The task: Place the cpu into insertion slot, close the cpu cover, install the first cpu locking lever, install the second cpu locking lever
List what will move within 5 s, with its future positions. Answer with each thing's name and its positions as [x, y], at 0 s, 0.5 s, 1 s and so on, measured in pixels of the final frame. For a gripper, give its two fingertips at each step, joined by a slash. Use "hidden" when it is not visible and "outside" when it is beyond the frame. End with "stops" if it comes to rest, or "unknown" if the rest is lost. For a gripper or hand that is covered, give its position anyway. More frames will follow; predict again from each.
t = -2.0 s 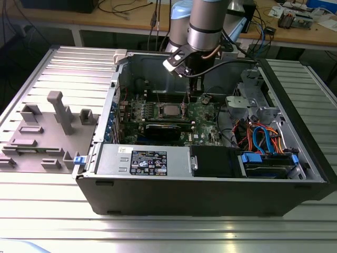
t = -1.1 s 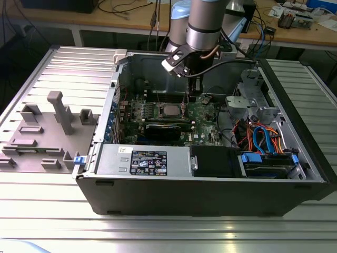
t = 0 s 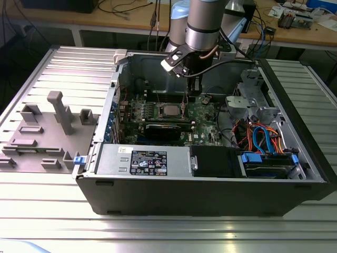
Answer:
metal CPU socket cover: [185, 104] [185, 104] [184, 104] [184, 104] [181, 105] [178, 107] [174, 108] [172, 110] stops

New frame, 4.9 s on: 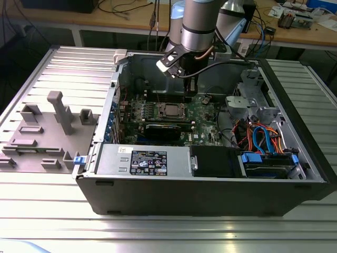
gripper: [187, 101]/[187, 101] [187, 101]/[187, 101] [182, 103]/[182, 103] [173, 105]/[173, 105] [168, 106]/[168, 106] [166, 108]/[166, 107] [165, 109]/[165, 109] [165, 110]/[165, 110] [165, 109]/[165, 109] [165, 108]/[165, 108] [172, 108]/[172, 108]

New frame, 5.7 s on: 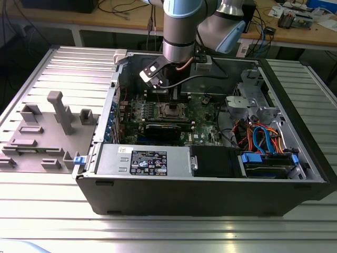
gripper: [173, 108]/[173, 108] [173, 108]/[173, 108] [173, 108]/[173, 108] [173, 105]/[173, 105] [173, 100]/[173, 100] stops

